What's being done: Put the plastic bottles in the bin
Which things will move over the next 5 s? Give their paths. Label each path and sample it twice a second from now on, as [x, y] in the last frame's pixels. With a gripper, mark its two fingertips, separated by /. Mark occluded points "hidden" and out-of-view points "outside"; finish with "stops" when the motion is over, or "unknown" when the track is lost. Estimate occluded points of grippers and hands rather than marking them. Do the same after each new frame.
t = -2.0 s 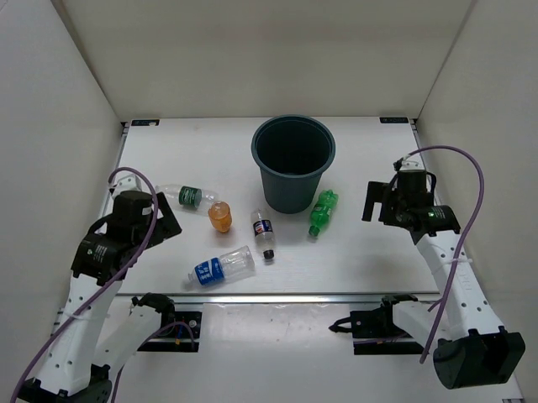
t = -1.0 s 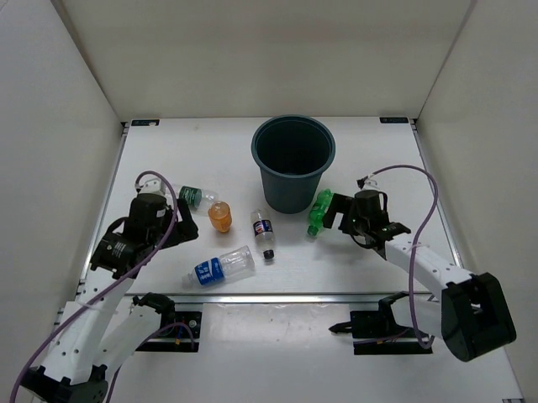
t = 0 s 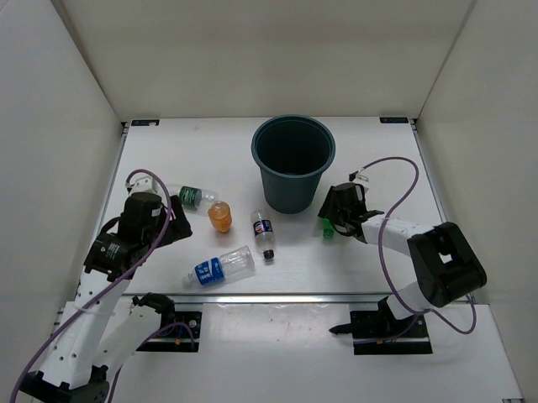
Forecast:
green plastic bottle: [332, 214] [355, 141] hidden hidden hidden hidden hidden hidden hidden hidden hidden
small orange bottle: [220, 217] [220, 217] [220, 217] [220, 217] [220, 217] [223, 198] [233, 139] [290, 125] [306, 167] [302, 165] [298, 163]
dark teal bin: [293, 164] [293, 164] [293, 164] [293, 164] [293, 164] [293, 164] [293, 164] [293, 164] [292, 164] [289, 160] [283, 155]
robot's left gripper: [158, 233]/[188, 224] [165, 238]/[195, 230] [171, 234]/[200, 228] [197, 226]/[225, 224] [205, 220]/[232, 221] [213, 217]/[234, 218] [229, 132]/[253, 133] [279, 122]/[308, 127] [241, 138]/[272, 142] [156, 244]/[185, 234] [152, 259]/[181, 247]
robot's right gripper: [324, 209]/[340, 215] [352, 140]/[372, 144] [282, 132]/[302, 129] [310, 125]/[342, 123] [371, 211]/[401, 223] [366, 223]/[396, 236] [364, 224]/[394, 236] [362, 224]/[392, 234] [317, 236]/[346, 233] [262, 231]/[289, 223] [254, 242]/[273, 233]

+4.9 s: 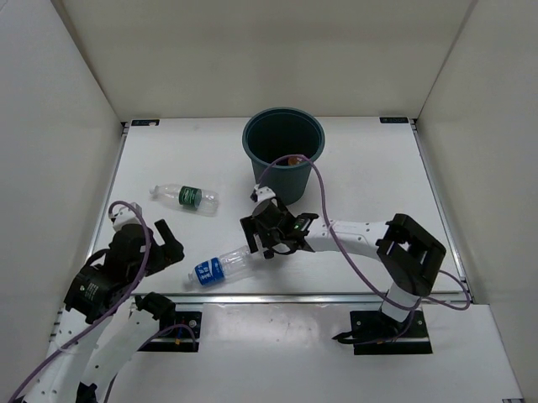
small Pepsi bottle with black cap: [264, 233] [244, 207] [235, 178] [279, 125] [274, 155] [278, 150] stops
clear bottle with blue label: [221, 268] [216, 269] [212, 270] [212, 269] [210, 269] [209, 270] [231, 235] [252, 139] [279, 131] [266, 152] [265, 151]
robot's left gripper: [152, 258]/[181, 245] [153, 258]/[182, 246] [164, 248]/[194, 241] [188, 246]/[215, 245] [202, 250]/[227, 255] [209, 259]/[234, 266] [231, 221]/[248, 225] [215, 86]/[238, 85] [265, 108]/[293, 108] [161, 132]/[188, 115] [170, 204]/[192, 188]
robot's right gripper: [250, 241]/[274, 231] [257, 241]/[273, 233] [227, 187]/[243, 174] [272, 134]/[292, 126] [288, 131]/[317, 122] [351, 184]/[379, 189] [352, 218]/[378, 228] [353, 222]/[379, 231] [354, 221]/[381, 231] [352, 222]/[379, 231] [353, 214]/[381, 223]

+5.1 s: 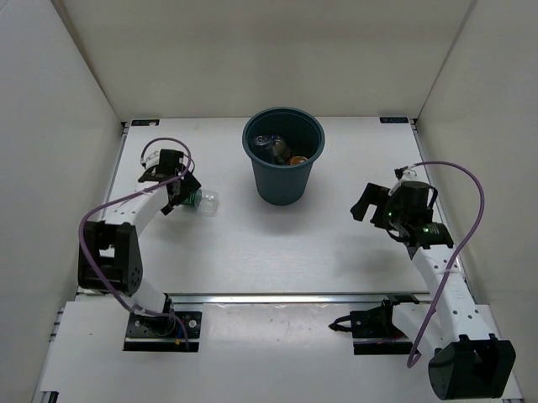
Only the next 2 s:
clear bottle with green label: [187, 197] [189, 182] [190, 159] [248, 61] [286, 131]
robot's left gripper: [172, 207]/[193, 190] [181, 204]/[200, 187] [190, 175]/[206, 162] [242, 84]/[266, 79] [269, 124]/[297, 122]
robot's right gripper: [353, 209]/[382, 217] [356, 181]/[386, 187] [358, 188]/[387, 195] [356, 216]/[383, 225] [354, 214]/[382, 223]

